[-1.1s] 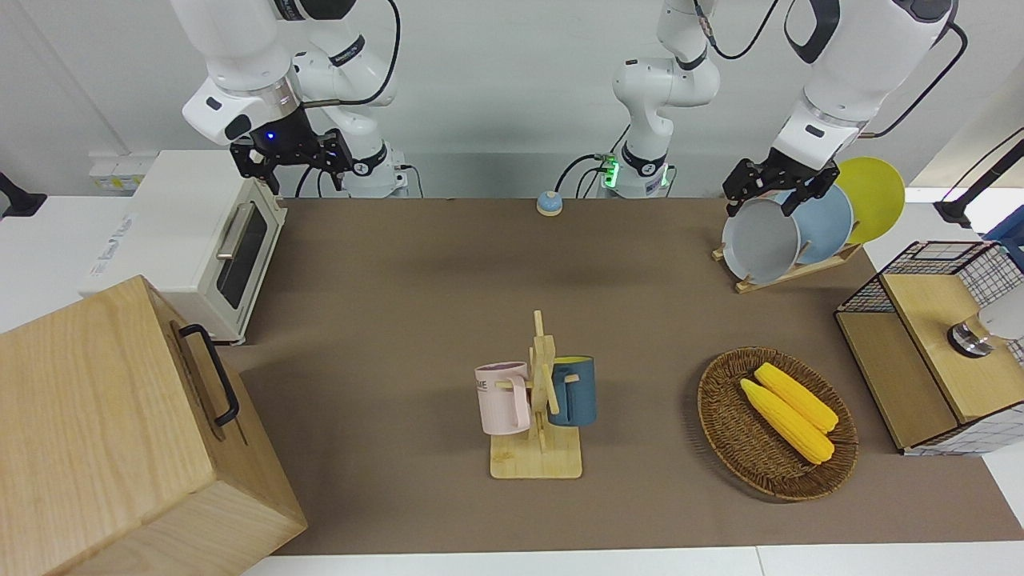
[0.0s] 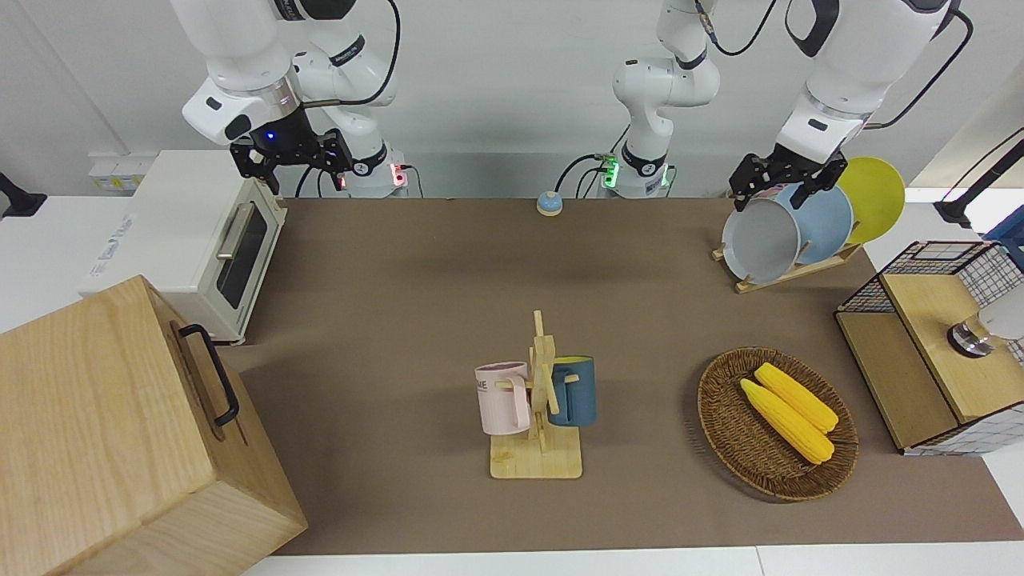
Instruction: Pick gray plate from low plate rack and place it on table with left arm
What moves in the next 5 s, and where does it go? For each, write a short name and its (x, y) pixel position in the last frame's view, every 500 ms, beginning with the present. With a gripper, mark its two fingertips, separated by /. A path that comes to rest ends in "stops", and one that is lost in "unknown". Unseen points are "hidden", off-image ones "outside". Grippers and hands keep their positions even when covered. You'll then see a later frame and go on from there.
gray plate: (760, 242) (760, 242) (760, 242) (760, 242) (760, 242) (760, 242) (760, 242) (760, 242) (772, 242) (775, 228) (774, 209)
robot's left gripper: (760, 205)/(814, 197) (797, 192)/(851, 175) (807, 189)/(858, 171) (797, 208)/(842, 193) (782, 216)/(822, 203) (769, 226)/(801, 215) (773, 227)/(780, 225) (773, 228)/(777, 227) (787, 229)/(790, 228) (803, 204)/(807, 203) (809, 174)/(813, 172)

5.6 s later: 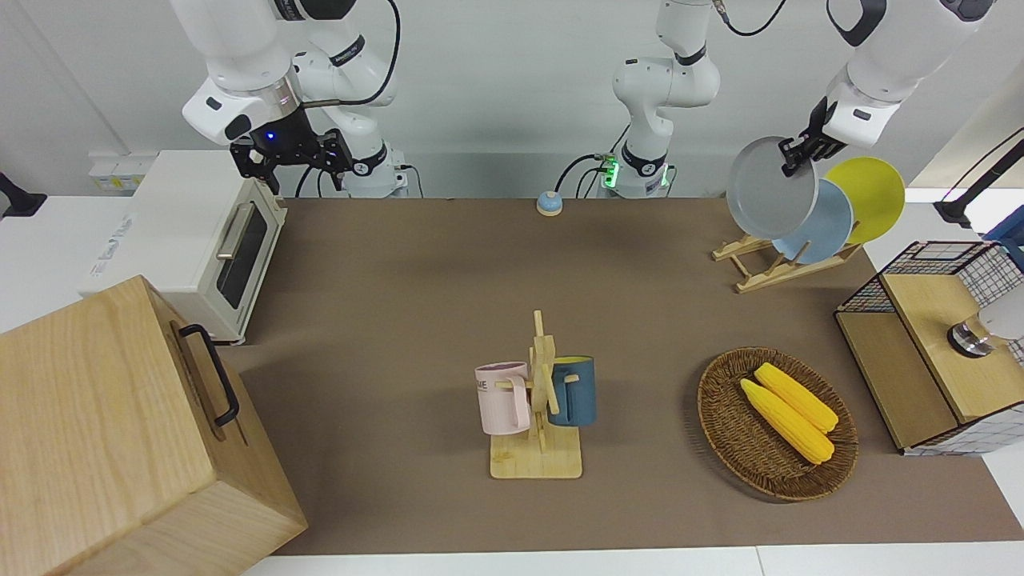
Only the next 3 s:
gray plate: (773, 187) (693, 234) (654, 257) (633, 269) (626, 278) (626, 287) (626, 293)
robot's left gripper: (779, 176)/(784, 174) (714, 218)/(717, 218) (662, 253)/(665, 253) (641, 267)/(646, 266) (633, 268)/(665, 263) (655, 265)/(690, 262) (694, 247)/(737, 243)

